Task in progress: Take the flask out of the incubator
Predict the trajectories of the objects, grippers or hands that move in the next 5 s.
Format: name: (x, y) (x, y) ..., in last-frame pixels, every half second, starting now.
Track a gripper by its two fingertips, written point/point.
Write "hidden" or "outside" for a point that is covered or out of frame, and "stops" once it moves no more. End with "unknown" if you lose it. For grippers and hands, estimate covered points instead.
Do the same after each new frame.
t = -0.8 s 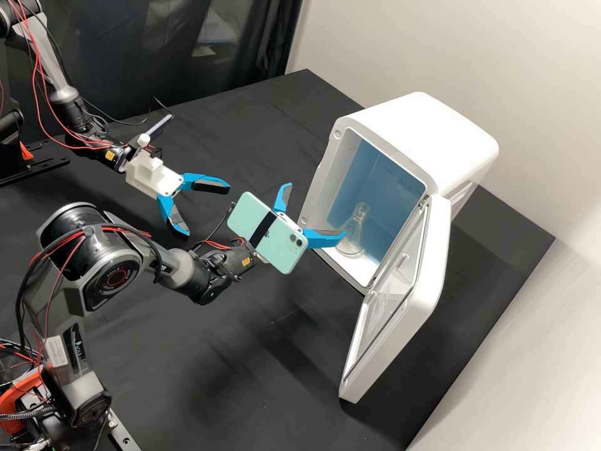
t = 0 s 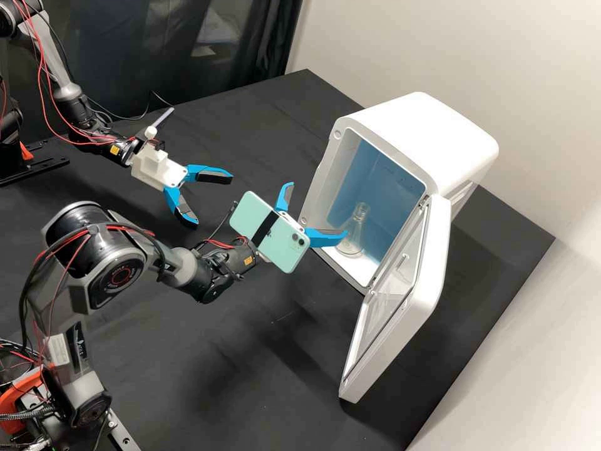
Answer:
left gripper: (233, 178)/(197, 225) (232, 178)/(197, 225) (233, 175)/(197, 223) (232, 177)/(195, 224) (231, 177)/(195, 224) (231, 179)/(193, 226) (230, 185)/(192, 232) (231, 195)/(191, 240) (232, 198)/(192, 243) (240, 195)/(200, 242) (244, 201)/(204, 247)
right gripper: (292, 183)/(348, 233) (310, 186)/(362, 231) (318, 193)/(367, 236) (315, 199)/(361, 243) (317, 206)/(362, 250) (328, 206)/(374, 252) (341, 200)/(388, 247) (345, 194)/(392, 239) (340, 194)/(386, 238) (337, 195)/(381, 239) (344, 193)/(386, 236)

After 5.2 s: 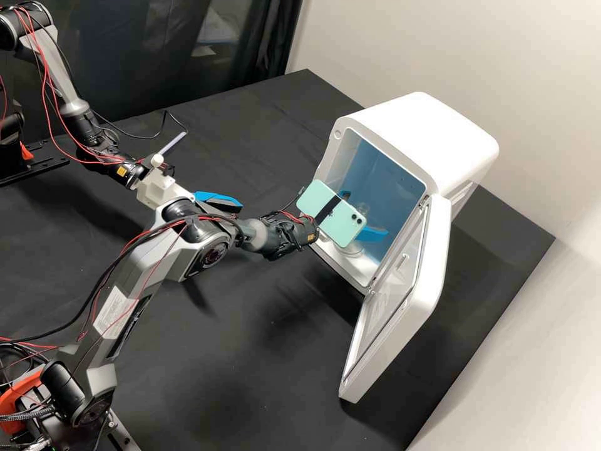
clear glass conical flask: (354, 232) (354, 232) (354, 232) (352, 231) (349, 231) (344, 235) (340, 248) (337, 261) (333, 275) (330, 286) (330, 287)
left gripper: (242, 207)/(202, 253) (243, 191)/(208, 238) (244, 178)/(213, 226) (245, 181)/(213, 229) (245, 183)/(213, 231) (247, 182)/(215, 232) (249, 189)/(214, 240) (250, 196)/(213, 249) (253, 197)/(214, 251) (257, 198)/(217, 252) (268, 195)/(230, 256)
right gripper: (348, 193)/(389, 233) (352, 198)/(382, 230) (356, 202)/(377, 226) (354, 204)/(371, 221) (351, 204)/(368, 221) (348, 209)/(363, 227) (347, 222)/(361, 241) (345, 236)/(359, 254) (337, 248)/(353, 266) (330, 258)/(347, 275) (330, 253)/(352, 275)

